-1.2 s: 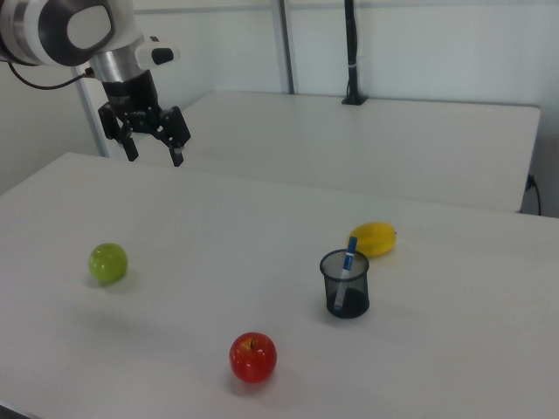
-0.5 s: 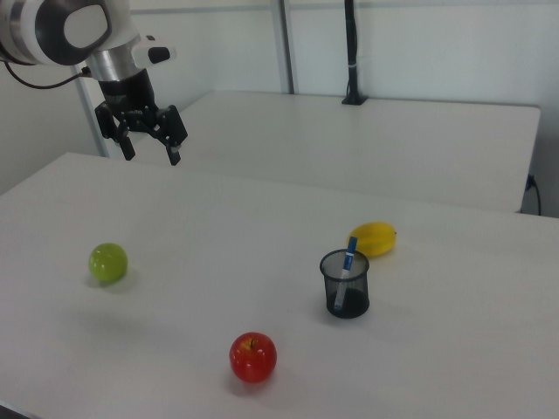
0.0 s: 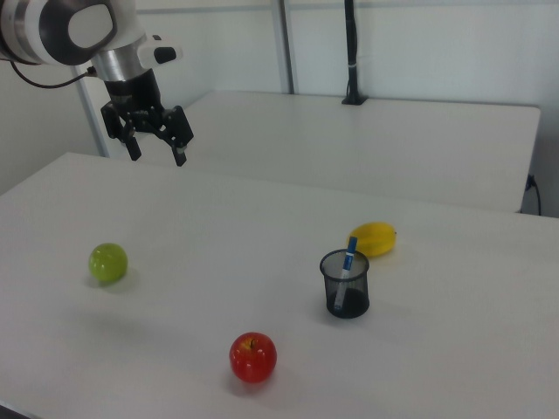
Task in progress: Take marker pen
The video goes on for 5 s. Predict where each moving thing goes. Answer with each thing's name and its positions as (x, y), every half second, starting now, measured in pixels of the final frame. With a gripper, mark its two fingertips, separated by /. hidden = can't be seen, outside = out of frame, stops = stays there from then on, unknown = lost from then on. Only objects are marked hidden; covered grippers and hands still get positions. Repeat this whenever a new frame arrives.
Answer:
blue and white marker pen: (345, 274) (345, 274) (345, 274) (345, 274) (345, 274) (345, 274) (345, 274) (345, 274) (343, 262) (339, 231) (334, 199)
gripper: (182, 164)/(140, 160) (192, 161)/(151, 157) (247, 144)/(207, 139) (299, 158)/(262, 151) (333, 184)/(304, 178) (347, 205)/(323, 200) (357, 225)/(335, 220) (365, 242)/(343, 237) (362, 247)/(355, 246) (366, 234)/(359, 233) (365, 172)/(359, 170)

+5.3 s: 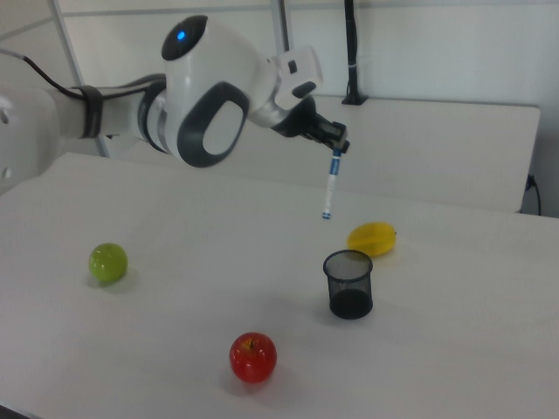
blue and white marker pen: (332, 182) (246, 176) (191, 205) (143, 241) (140, 250) (151, 252) (162, 254) stops
gripper: (345, 148)/(338, 146) (263, 142)/(257, 140) (190, 178)/(184, 176) (155, 219)/(149, 218) (162, 229)/(156, 227) (176, 234)/(171, 232) (185, 233)/(170, 228) (196, 224)/(165, 216) (185, 199)/(152, 192) (155, 172)/(121, 165) (151, 167)/(116, 156)

